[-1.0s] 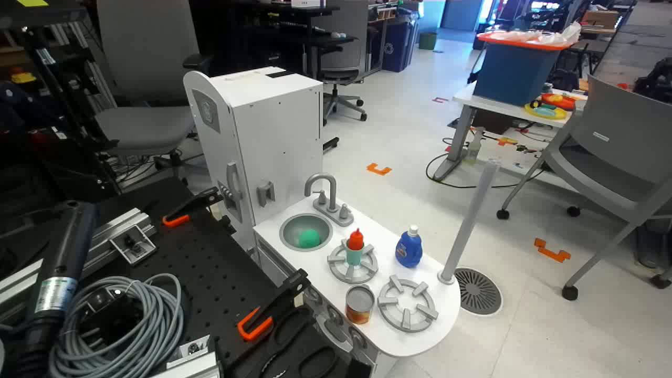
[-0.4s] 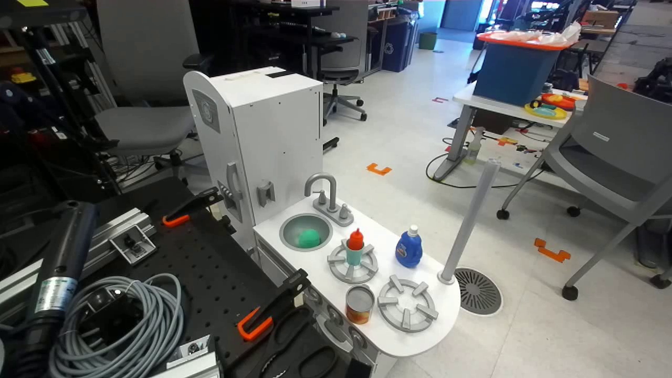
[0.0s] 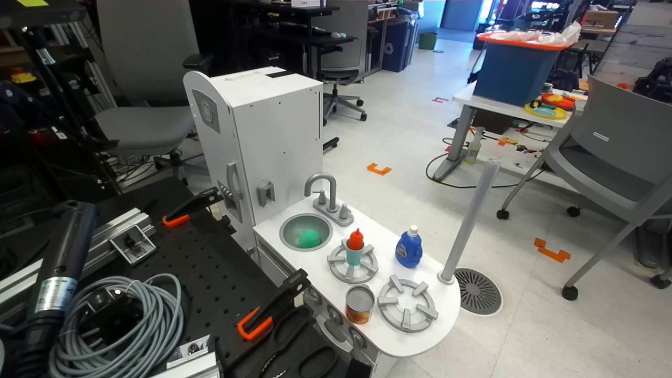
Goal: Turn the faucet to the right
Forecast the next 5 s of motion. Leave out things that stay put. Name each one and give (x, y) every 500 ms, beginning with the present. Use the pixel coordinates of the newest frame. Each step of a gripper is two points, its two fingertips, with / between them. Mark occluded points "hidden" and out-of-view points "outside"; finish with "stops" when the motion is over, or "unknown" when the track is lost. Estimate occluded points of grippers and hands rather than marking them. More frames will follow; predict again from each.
gripper: outside outside outside (299, 116)/(272, 101) (328, 166)/(307, 150) (323, 180)/(304, 164) (321, 191)/(302, 178) (326, 189)/(308, 175) (326, 194)/(308, 180) (333, 202)/(315, 188) (359, 215)/(340, 201)

